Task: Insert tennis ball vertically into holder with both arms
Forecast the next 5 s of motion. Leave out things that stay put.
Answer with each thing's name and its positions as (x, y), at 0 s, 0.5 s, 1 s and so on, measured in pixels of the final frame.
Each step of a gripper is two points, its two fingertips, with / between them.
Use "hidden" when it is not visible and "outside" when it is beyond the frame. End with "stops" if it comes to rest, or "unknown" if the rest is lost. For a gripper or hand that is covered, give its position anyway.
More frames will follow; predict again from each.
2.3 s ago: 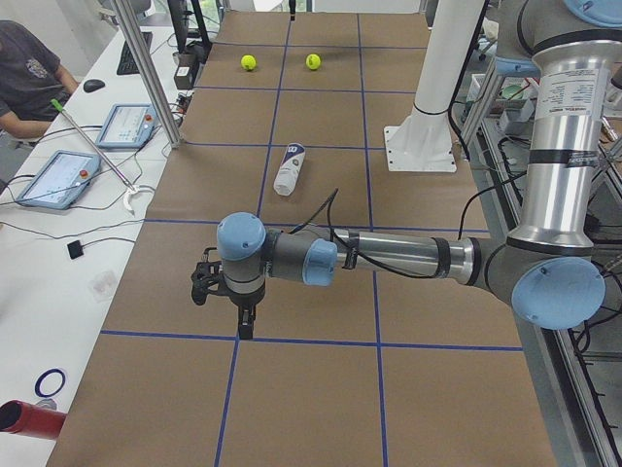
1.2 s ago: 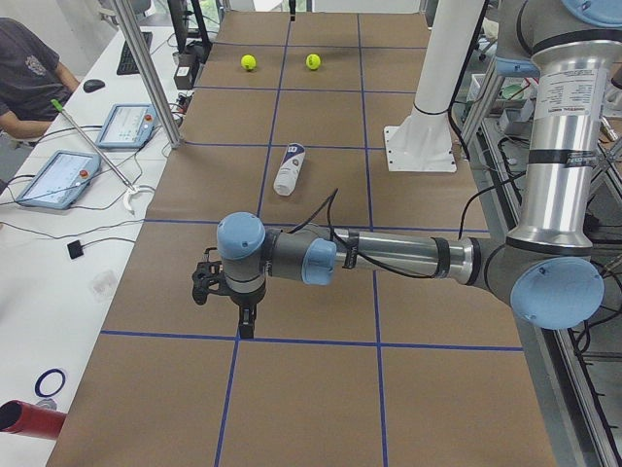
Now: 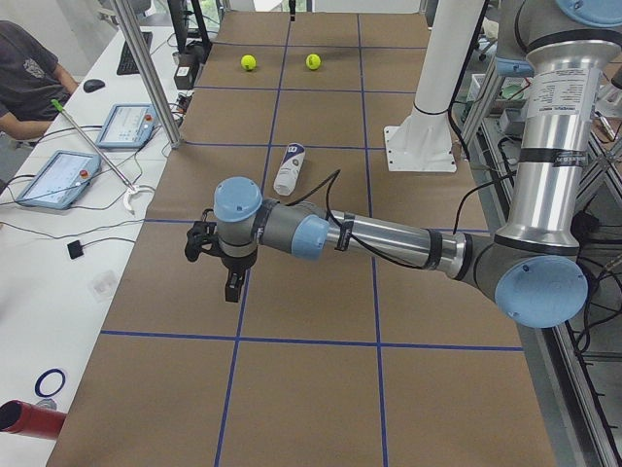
robot's left gripper: (235, 294)/(244, 262) (237, 243)/(252, 217) (244, 216)/(259, 191) (243, 203)/(257, 178) (250, 194)/(259, 170) (253, 177)/(267, 157) (264, 157)/(281, 144) (268, 146)/(288, 137) (270, 135)/(292, 129) (280, 132)/(303, 131) (284, 136)/(307, 138)

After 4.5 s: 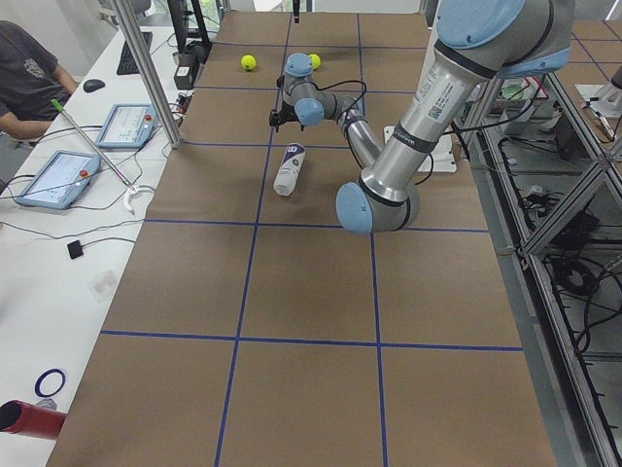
white tennis ball can: (289, 169) (289, 169) (289, 169) (289, 169) (289, 169) (289, 169) (289, 169) (289, 169) (286, 155) (283, 139) (279, 123)
robot's left gripper: (280, 132)/(303, 131) (284, 136)/(307, 138) (286, 143)/(308, 148) (288, 143)/(309, 148) (286, 146)/(307, 151) (286, 148)/(306, 153) (285, 150)/(306, 155) (285, 152)/(305, 157) (285, 153)/(302, 157) (277, 132)/(295, 137) (270, 101)/(287, 102)

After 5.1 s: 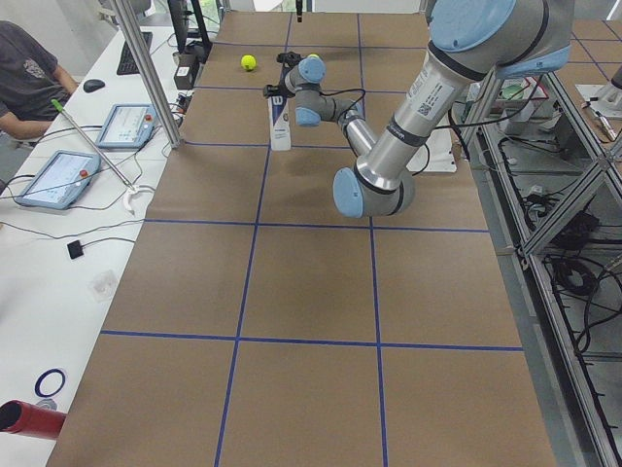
robot's left gripper: (268, 98)/(286, 99) (260, 93)/(276, 89) (268, 92)/(284, 86) (277, 94)/(293, 88) stops
robot's right gripper: (301, 22)/(301, 14) (299, 20)/(298, 13) (297, 21)/(296, 14) (297, 28)/(296, 21) (305, 43)/(304, 35) (311, 49)/(310, 41) (314, 53)/(312, 45) (315, 57)/(312, 48) (315, 59)/(313, 49) (316, 62)/(313, 52) (316, 65)/(313, 55)

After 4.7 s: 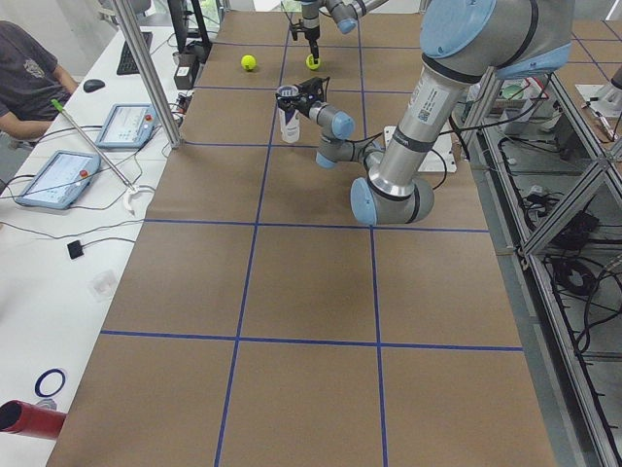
yellow tennis ball: (313, 61) (313, 61) (312, 61) (310, 60) (305, 61) (299, 61) stops
robot's left gripper: (277, 94)/(293, 87) (277, 95)/(293, 88) (277, 95)/(293, 87) (278, 96)/(294, 88) (279, 99)/(296, 91) (282, 99)/(299, 91) (282, 96)/(301, 87) (281, 105)/(300, 95) (282, 111)/(301, 101) stops
robot's right gripper: (316, 63)/(313, 53) (316, 66)/(313, 55) (315, 67)/(313, 57) (312, 64)/(310, 56) (304, 65)/(303, 59) (299, 65)/(300, 60) stops

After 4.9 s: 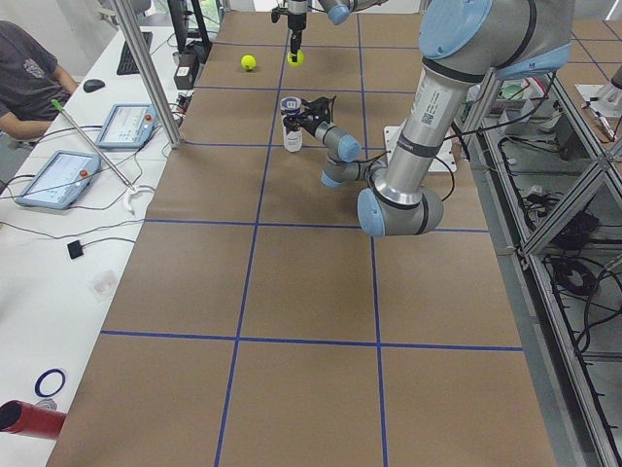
yellow tennis ball: (295, 57) (295, 58) (295, 60) (296, 62) (297, 67) (294, 75) (291, 83) (290, 86) (290, 90) stops
robot's right gripper: (295, 62)/(297, 56) (295, 62)/(297, 56) (295, 62)/(298, 56) (295, 66)/(299, 62) (296, 72)/(300, 68) (292, 79)/(297, 75) (288, 86)/(294, 82) (287, 92)/(292, 87) (287, 96)/(292, 91) stops

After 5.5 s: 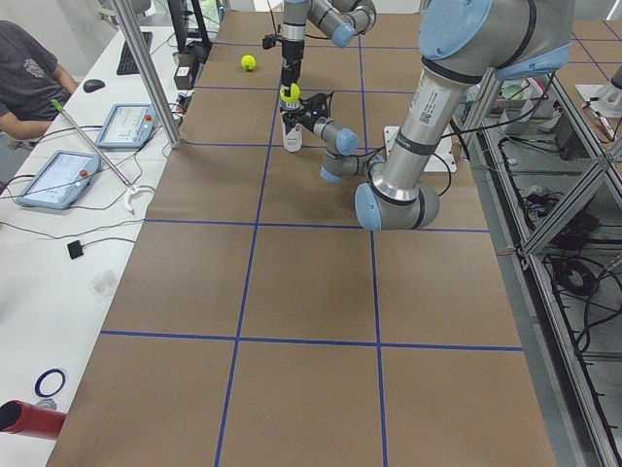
yellow tennis ball: (290, 93) (292, 136) (293, 141) stops
robot's right gripper: (288, 97)/(293, 92) (287, 96)/(294, 89) (282, 87)/(289, 80) (263, 60)/(268, 51) (247, 49)/(251, 39) (246, 54)/(249, 43) (248, 62)/(250, 51) (248, 67)/(250, 56) (246, 66)/(248, 58) (241, 57)/(243, 49) (250, 57)/(254, 51)

